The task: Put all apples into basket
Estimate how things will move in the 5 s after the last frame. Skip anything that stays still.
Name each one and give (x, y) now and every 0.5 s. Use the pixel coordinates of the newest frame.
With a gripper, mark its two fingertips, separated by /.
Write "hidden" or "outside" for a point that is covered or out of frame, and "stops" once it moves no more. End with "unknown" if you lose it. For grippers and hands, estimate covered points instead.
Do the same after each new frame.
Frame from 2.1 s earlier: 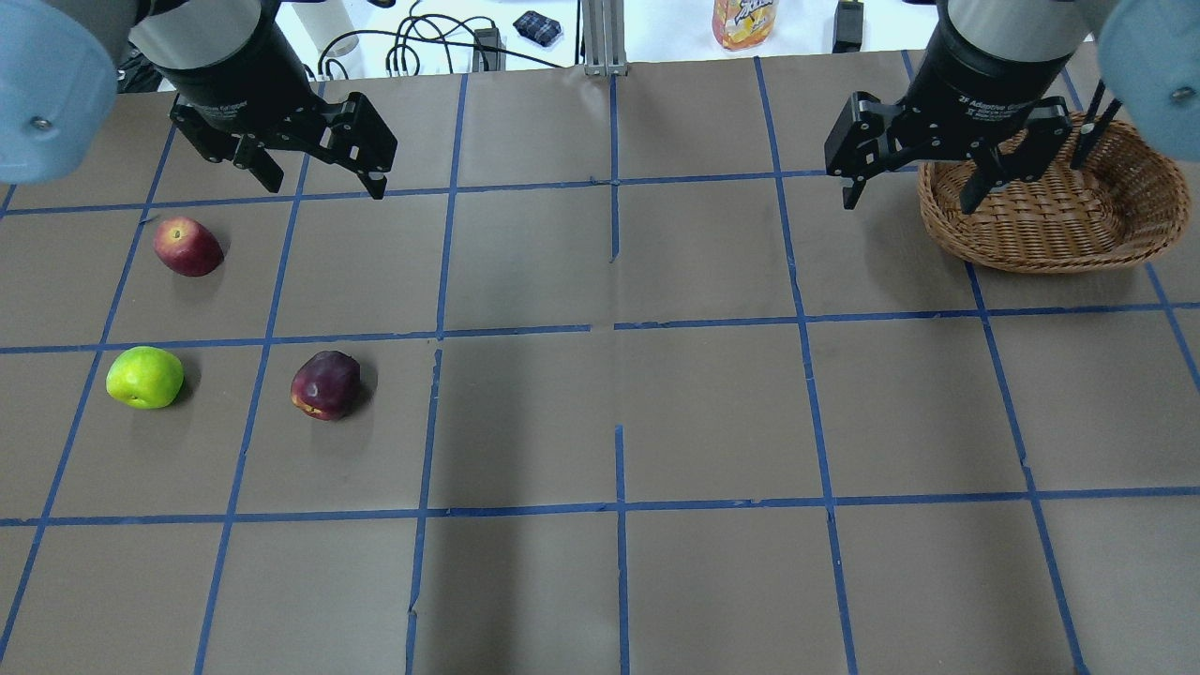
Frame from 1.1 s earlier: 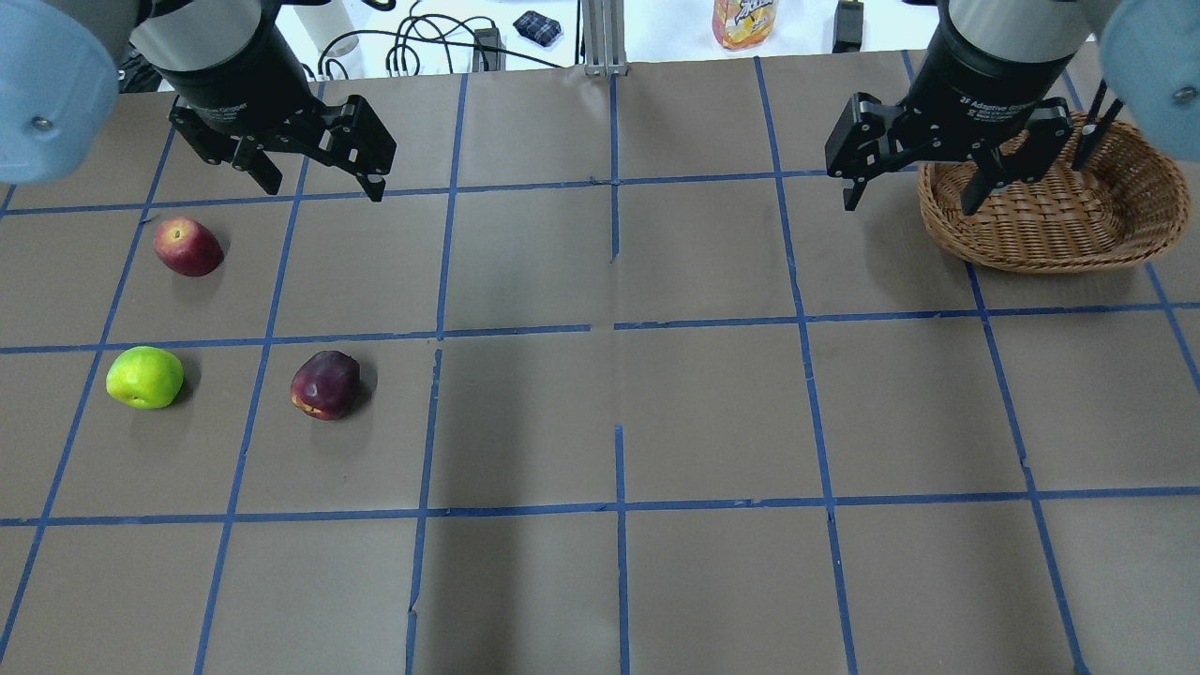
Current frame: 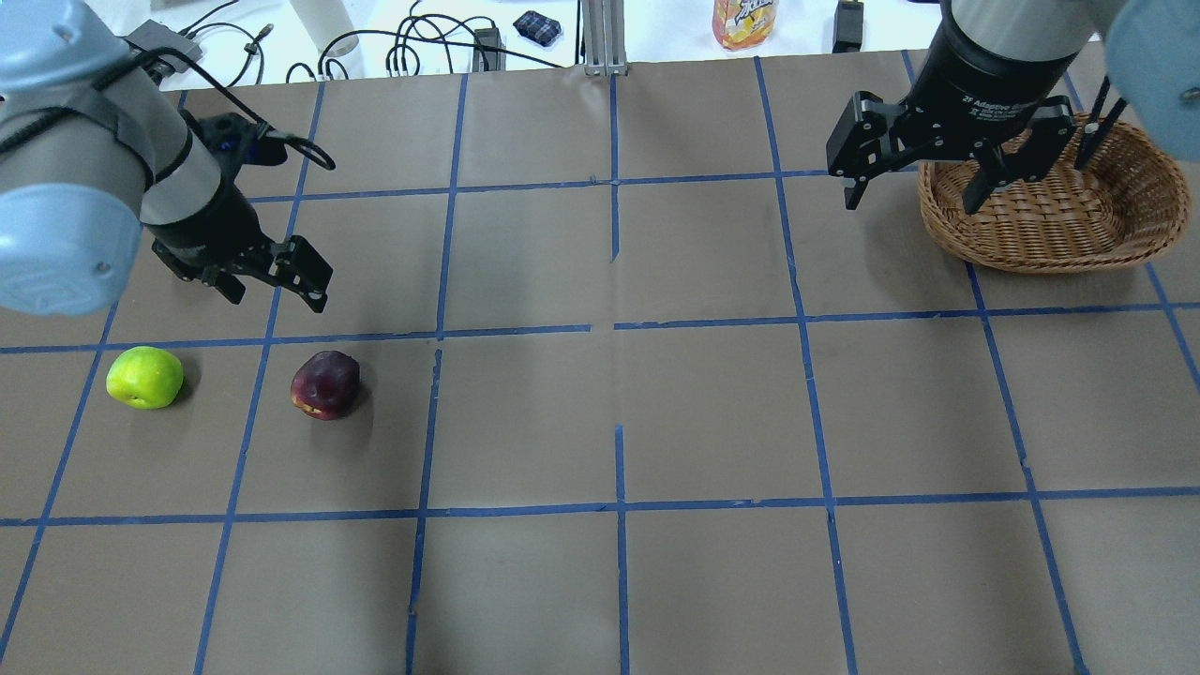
dark purple-red apple: (326, 384) (326, 384) (327, 384) (332, 378) (350, 351) (527, 308) (604, 310) (629, 320) stops
robot's left gripper: (244, 296)/(320, 303) (274, 350)/(341, 364) (294, 380)/(356, 395) (301, 377)/(355, 388) (361, 334)/(418, 330) (504, 313)/(558, 292) (584, 315)/(634, 290) (589, 321)/(650, 294) (542, 281)/(607, 256) (395, 262)/(467, 253) (230, 283)/(303, 292)
robot's right gripper: (854, 201)/(962, 205) (854, 197)/(962, 202) (854, 200)/(962, 204) (853, 197)/(961, 202) (853, 197)/(960, 202) (852, 201)/(959, 205) (849, 200)/(955, 204) (843, 209)/(947, 213) (832, 223)/(934, 227) (729, 227)/(814, 222) (628, 260)/(702, 256)

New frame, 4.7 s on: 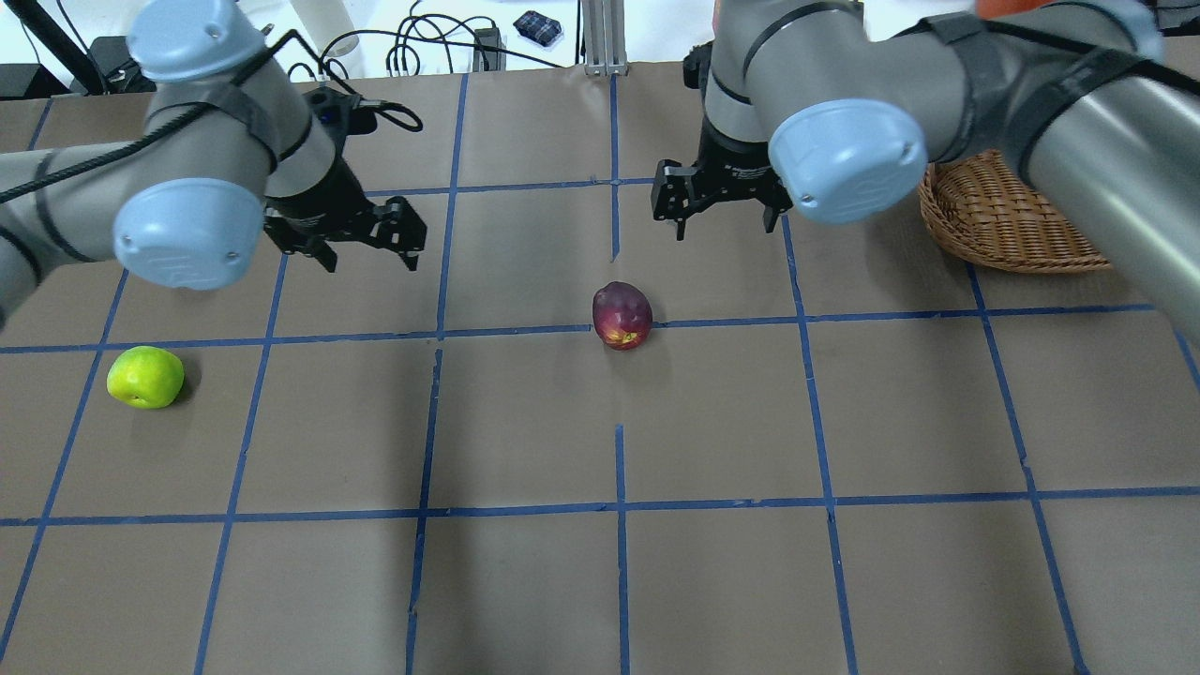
dark purple-red apple: (623, 315) (623, 315) (623, 315) (623, 315) (625, 316) (734, 265) (876, 196) (1004, 146) (1081, 164) (1113, 186) (1120, 197)
green apple: (144, 377) (144, 377) (144, 377) (144, 377) (144, 377) (151, 369) (159, 359) (182, 346) (292, 322) (491, 317) (617, 318)
robot's left gripper: (337, 265)/(411, 263) (182, 297)/(252, 310) (84, 338)/(148, 353) (88, 352)/(148, 369) (109, 365)/(165, 381) (117, 367)/(173, 382) (116, 365)/(172, 372) (168, 337)/(231, 332) (341, 321)/(402, 299) (523, 330)/(570, 289) (592, 335)/(631, 288)
robot's right gripper: (684, 233)/(765, 227) (606, 270)/(677, 265) (595, 296)/(662, 290) (594, 303)/(659, 297) (598, 311)/(657, 305) (630, 270)/(686, 267) (816, 154)/(878, 161) (998, 137)/(1065, 137) (1073, 164)/(1137, 159) (1092, 183)/(1155, 177) (1087, 188)/(1149, 183)

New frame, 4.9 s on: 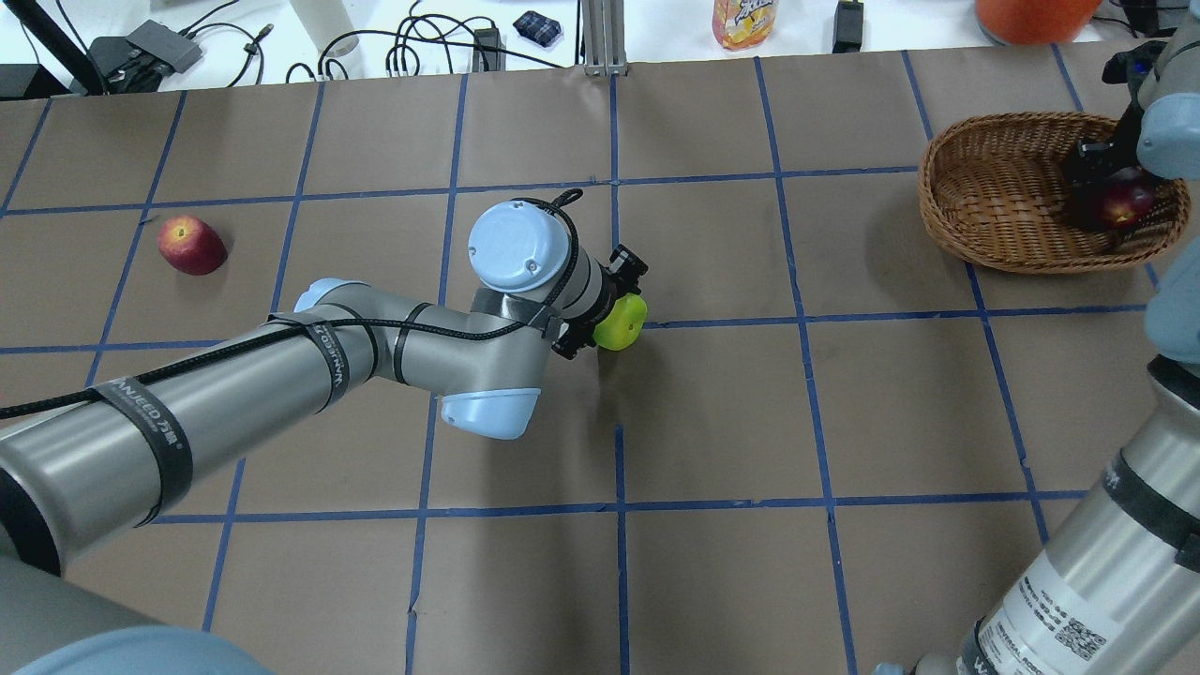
green apple: (617, 319) (620, 315) (623, 313) (623, 313) (623, 313) (623, 313) (623, 313) (623, 313) (623, 313) (621, 312) (636, 279)
red apple with yellow patch: (191, 244) (191, 244) (191, 244) hidden (192, 244) (193, 244) (195, 244) (195, 244) (193, 244) (196, 235) (220, 227)
robot's left gripper: (590, 335)/(629, 288) (587, 316)/(631, 264) (497, 289)/(554, 246) (317, 269)/(384, 250) (175, 261)/(239, 266) (129, 260)/(190, 269) (145, 260)/(203, 268) (154, 246)/(210, 254) (165, 240)/(220, 247) (173, 232)/(217, 238) (195, 221)/(243, 224)
robot's right gripper: (1086, 188)/(1148, 183) (1093, 177)/(1169, 170) (1047, 132)/(1127, 124) (819, 145)/(895, 132) (662, 198)/(736, 203) (612, 226)/(675, 252) (598, 256)/(657, 284) (604, 276)/(662, 303) (604, 288)/(662, 315) (605, 293)/(657, 319) (616, 259)/(662, 282)

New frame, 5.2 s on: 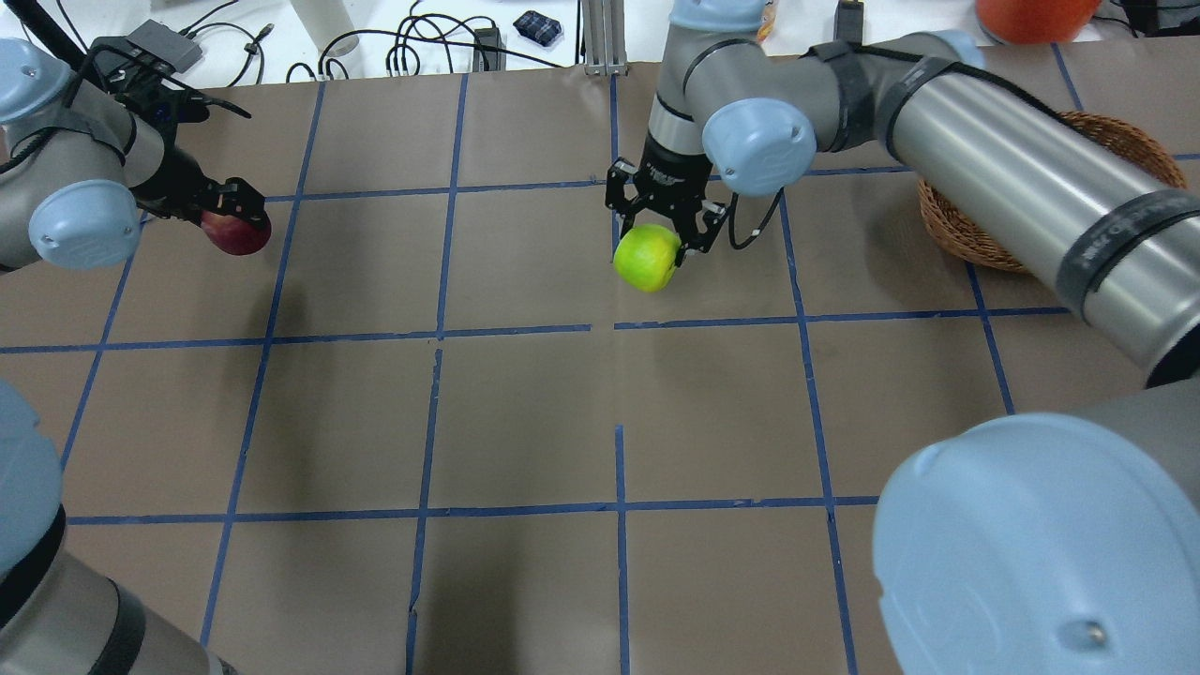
green apple: (647, 257) (889, 154) (1060, 156) (1088, 184) (1074, 197) (1057, 206) (1054, 206) (1054, 208) (1054, 208) hidden (1054, 208)
red apple with yellow patch: (236, 225) (407, 223) (576, 258) (616, 303) stops
robot's left gripper: (228, 223)/(277, 220) (379, 221)/(430, 205) (546, 263)/(593, 236) (587, 303)/(634, 277) (577, 306)/(636, 272) (482, 266)/(555, 229) (333, 249)/(427, 232) (283, 223)/(377, 228) (266, 226)/(363, 225) (253, 234)/(352, 228) (256, 238)/(354, 231)
robot's right gripper: (657, 216)/(705, 241) (874, 128)/(931, 148) (1031, 144)/(1094, 143) (1066, 176)/(1122, 170) (1041, 193)/(1094, 190) (1032, 193)/(1098, 189) (1008, 163)/(1078, 157) (827, 153)/(903, 159) (682, 192)/(753, 207) (619, 236)/(679, 261) (603, 265)/(659, 294)

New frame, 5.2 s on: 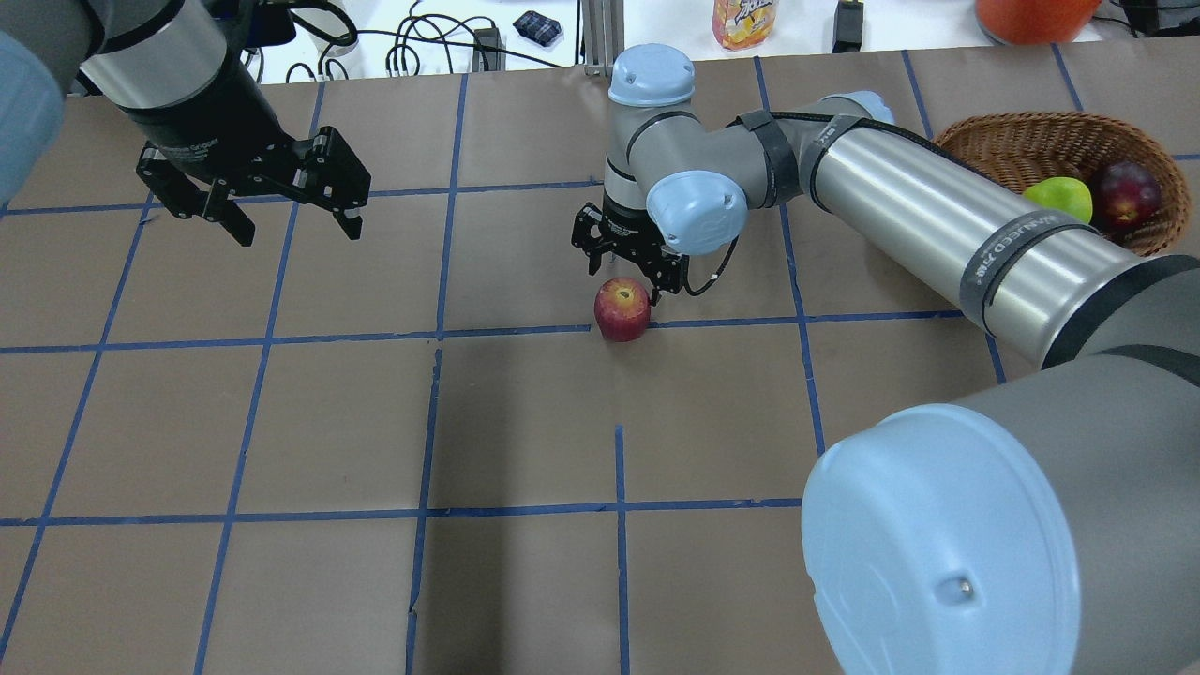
red apple with yellow patch: (624, 308) (623, 306) (619, 292) (740, 251) (862, 211) (983, 170) (993, 182) (992, 199) (992, 210) stops
robot's right gripper: (600, 275)/(656, 303) (600, 294)/(655, 320) (600, 280)/(647, 303) (680, 174)/(731, 201) (879, 125)/(937, 143) (965, 162)/(1024, 169) (960, 185)/(1016, 191) (967, 196)/(1037, 199) (975, 163)/(1050, 167) (932, 126)/(1017, 132) (836, 141)/(933, 147)

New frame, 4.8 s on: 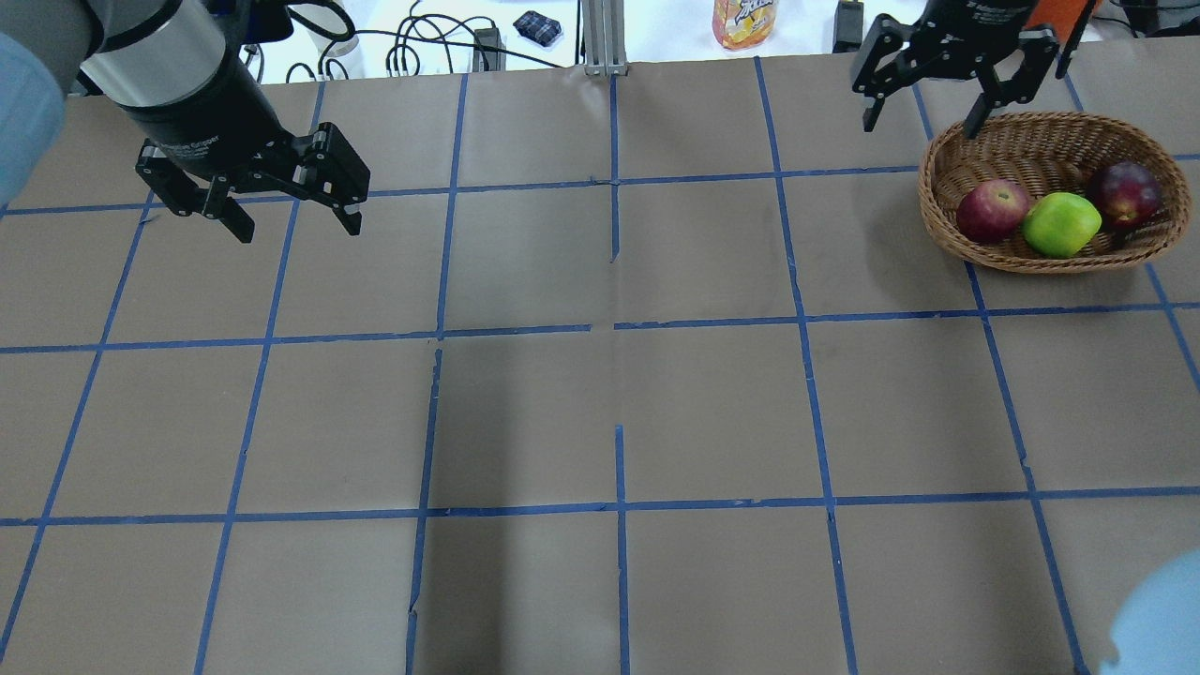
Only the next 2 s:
robot's right gripper: (871, 127)/(964, 133) (822, 183)/(920, 188) (837, 227)/(935, 227) (839, 217)/(939, 221) (843, 214)/(946, 219)

